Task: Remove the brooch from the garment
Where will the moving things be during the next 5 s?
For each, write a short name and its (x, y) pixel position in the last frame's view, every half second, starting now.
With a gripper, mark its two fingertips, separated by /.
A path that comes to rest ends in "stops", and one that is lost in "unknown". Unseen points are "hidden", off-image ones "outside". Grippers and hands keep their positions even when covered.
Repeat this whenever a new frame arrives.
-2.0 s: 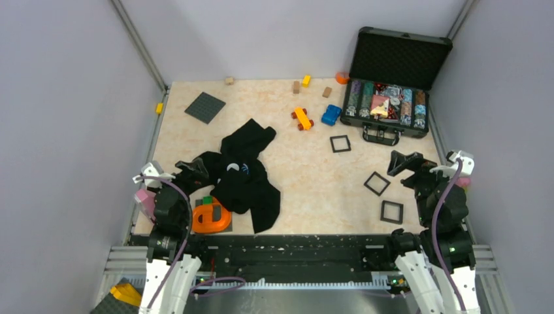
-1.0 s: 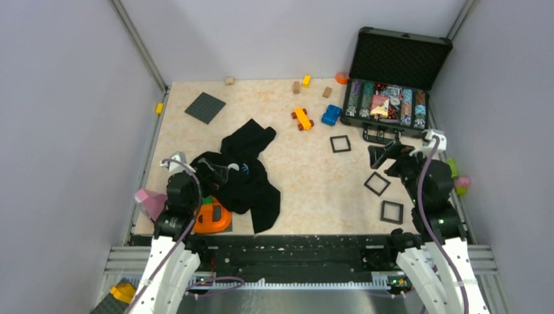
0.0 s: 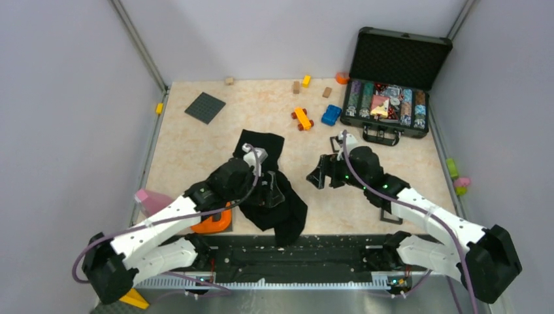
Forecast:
black garment: (265, 186) (267, 186) (267, 186) (267, 186) (267, 186) (267, 187) (269, 191) (270, 193) (268, 194) stops
round silver brooch: hidden (262, 185) (260, 186) (260, 186) (263, 180) (268, 170) (281, 167) (282, 164) (279, 175) (278, 180) (277, 184)
robot's left gripper: (266, 192)/(283, 197) (241, 180)/(257, 181) (238, 182)/(251, 183) (238, 182)/(251, 183) (242, 189)/(252, 189) (240, 184)/(250, 184) (255, 173)/(267, 179) (262, 167)/(277, 182) (271, 166)/(282, 187) (279, 177)/(283, 188) (282, 186)/(282, 186)
robot's right gripper: (307, 177)/(324, 173) (281, 183)/(287, 175) (264, 186)/(266, 181) (260, 190)/(261, 184) (260, 187)/(261, 184) (269, 173)/(269, 172) (285, 169)/(285, 168) (287, 165)/(287, 164) (283, 178)/(284, 177) (279, 182)/(279, 181) (277, 185)/(277, 183)

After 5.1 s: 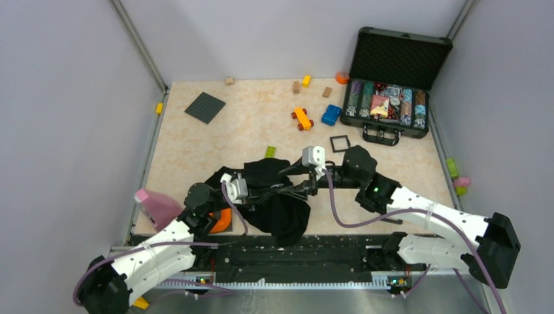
black garment: (267, 198) (267, 199) (267, 199) (267, 198) (269, 197) (272, 199) (278, 200) (281, 194) (282, 187) (279, 195) (279, 195)
round silver brooch: (277, 186) (274, 186) (277, 188) (276, 184) (285, 171) (280, 168) (278, 158) (278, 145) (286, 136) (287, 184) (287, 184)
robot's left gripper: (282, 186)/(283, 187) (280, 185)/(280, 186) (284, 190)/(284, 191) (277, 171)/(284, 199) (262, 168)/(276, 190) (282, 179)/(282, 179) (290, 183)/(290, 184) (274, 165)/(283, 182) (249, 137)/(264, 148) (256, 131)/(269, 140) (270, 172)/(283, 179)
robot's right gripper: (277, 190)/(278, 174) (286, 184)/(287, 174) (281, 188)/(281, 183) (281, 184)/(281, 183) (291, 172)/(291, 171) (285, 171)/(286, 170) (285, 162)/(286, 161) (285, 147)/(285, 146) (290, 128)/(290, 127) (292, 133)/(294, 130) (298, 180)/(314, 169)

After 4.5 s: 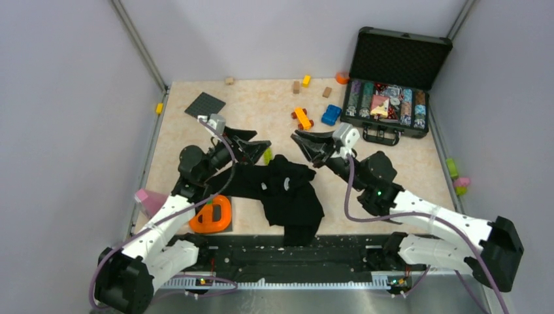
round silver brooch: (287, 184) (287, 184) (286, 183) (285, 181) (281, 176) (275, 166) (280, 166) (289, 174) (290, 179) stops
robot's left gripper: (257, 132)/(270, 141) (271, 173)/(283, 179) (280, 181)/(287, 182) (284, 185)/(289, 186) (282, 180)/(282, 180) (274, 172)/(274, 172) (281, 169)/(281, 169) (291, 179)/(291, 179) (292, 184)/(292, 184) (290, 179)/(291, 187) (287, 182)/(288, 183)
robot's right gripper: (292, 134)/(295, 130) (298, 180)/(314, 169) (301, 189)/(313, 181) (298, 186)/(305, 181) (294, 194)/(301, 187) (282, 195)/(282, 195) (285, 193)/(296, 179) (296, 182)/(301, 169) (294, 183)/(294, 179) stops

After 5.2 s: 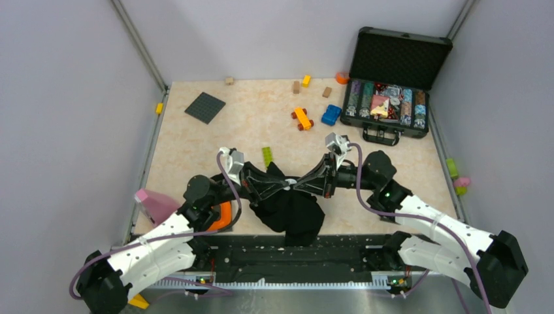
round silver brooch: (290, 182) (289, 182) (289, 182) (289, 183) (286, 182) (284, 180) (285, 180) (286, 183) (288, 186) (288, 180) (285, 166)
robot's left gripper: (288, 182)/(288, 182) (287, 182)/(287, 182) (287, 181)/(287, 181) (287, 182)/(287, 182) (285, 182)/(285, 182) (283, 180)/(283, 180) (285, 180)/(285, 180) (286, 181)/(286, 181) (287, 184)/(287, 184) (286, 177)/(286, 177) (284, 164)/(284, 164)
robot's right gripper: (293, 184)/(293, 183) (290, 187)/(290, 181) (290, 186)/(289, 181) (288, 185)/(288, 184) (286, 184)/(286, 183) (283, 182)/(283, 182) (283, 184)/(283, 184) (283, 187)/(284, 186) (289, 190)/(290, 183) (291, 198)/(293, 180) (290, 183)/(290, 182)

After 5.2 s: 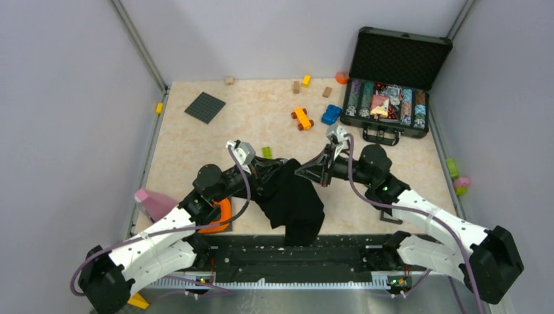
black garment: (283, 199) (285, 195) (253, 99) (243, 98) (247, 101) stops
round silver brooch: (283, 160) (241, 148) (212, 144) (232, 146) (269, 156) (291, 164) (293, 167) stops
robot's left gripper: (282, 162)/(282, 162) (240, 148)/(240, 148) (210, 143)/(210, 143) (230, 145)/(230, 145) (267, 152)/(267, 152) (289, 160)/(289, 160) (291, 163)/(291, 163) (292, 164)/(292, 164) (292, 167)/(292, 167) (290, 169)/(290, 169) (288, 170)/(288, 170)
robot's right gripper: (295, 170)/(295, 169) (297, 158)/(297, 158) (247, 36)/(248, 35) (264, 104)/(283, 92) (302, 178)/(310, 163) (299, 181)/(301, 168) (295, 180)/(295, 169) (288, 177)/(288, 171) stops

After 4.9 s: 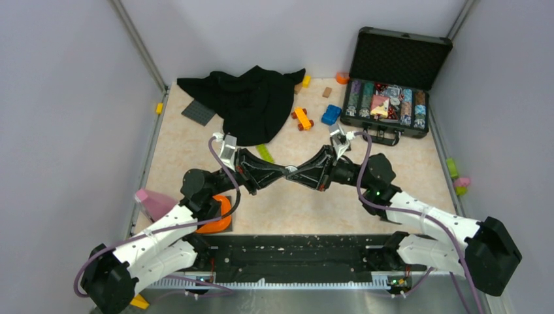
round silver brooch: (291, 170) (290, 167) (288, 167) (290, 169) (309, 154) (319, 145) hidden hidden (343, 174) (330, 175) (325, 178)
black square frame: hidden hidden hidden hidden (377, 183) (377, 183) (377, 183) (370, 182) (333, 179) (328, 179) (327, 180)
robot's left gripper: (288, 170)/(288, 170) (288, 167)/(288, 168) (283, 165)/(283, 165) (288, 169)/(288, 169) (286, 163)/(289, 171) (275, 157)/(292, 167) (279, 163)/(296, 171) (275, 167)/(293, 175) stops
robot's right gripper: (287, 173)/(287, 172) (287, 170)/(287, 169) (293, 170)/(296, 161) (296, 167)/(298, 161) (295, 166)/(296, 165) (355, 157)/(355, 157) (396, 179)/(397, 180) (387, 178)/(387, 178) (342, 169)/(343, 169) (332, 173)/(332, 173) (327, 176)/(327, 176)

